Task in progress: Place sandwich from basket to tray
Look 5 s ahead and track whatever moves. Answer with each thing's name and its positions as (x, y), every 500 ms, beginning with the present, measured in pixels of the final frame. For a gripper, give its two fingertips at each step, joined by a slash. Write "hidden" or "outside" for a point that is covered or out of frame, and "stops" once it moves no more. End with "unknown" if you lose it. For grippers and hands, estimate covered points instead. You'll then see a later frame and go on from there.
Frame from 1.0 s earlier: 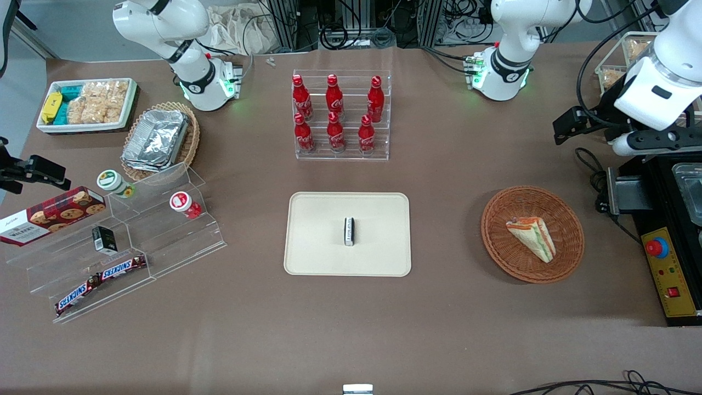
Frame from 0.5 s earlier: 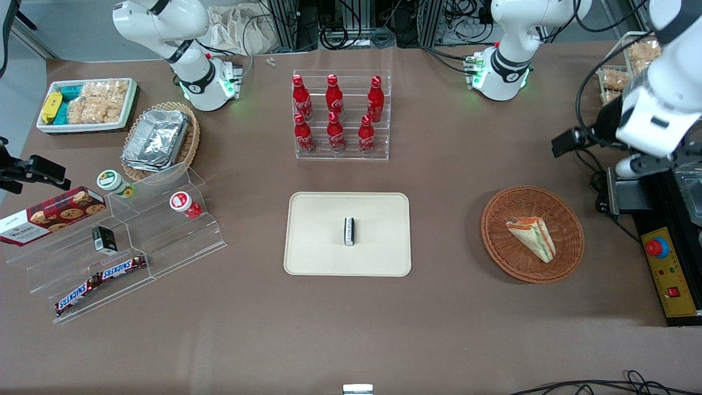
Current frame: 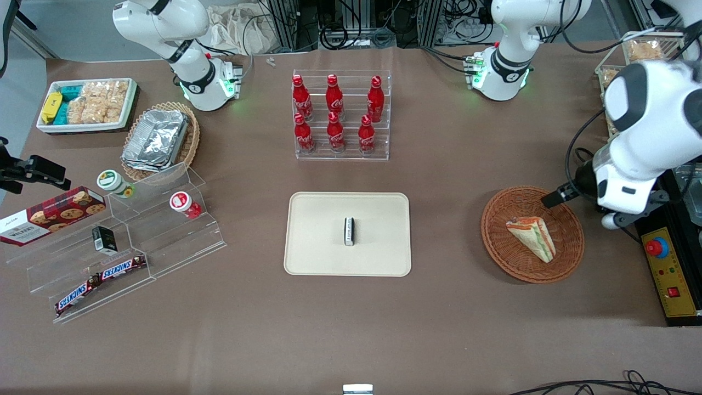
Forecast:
wrapped triangular sandwich: (533, 237) (533, 237) (533, 237) (535, 239) (520, 219) (438, 217) (406, 228) (402, 230) (397, 231) stops
gripper: (548, 208)/(577, 192) (535, 232)/(557, 212) (522, 243)/(542, 224) (532, 243)/(539, 235) (515, 215)/(521, 211) (428, 204)/(435, 204) (404, 220)/(410, 221) (392, 225)/(398, 225) (384, 224)/(404, 225) (407, 233)/(440, 229) (477, 218)/(516, 212)

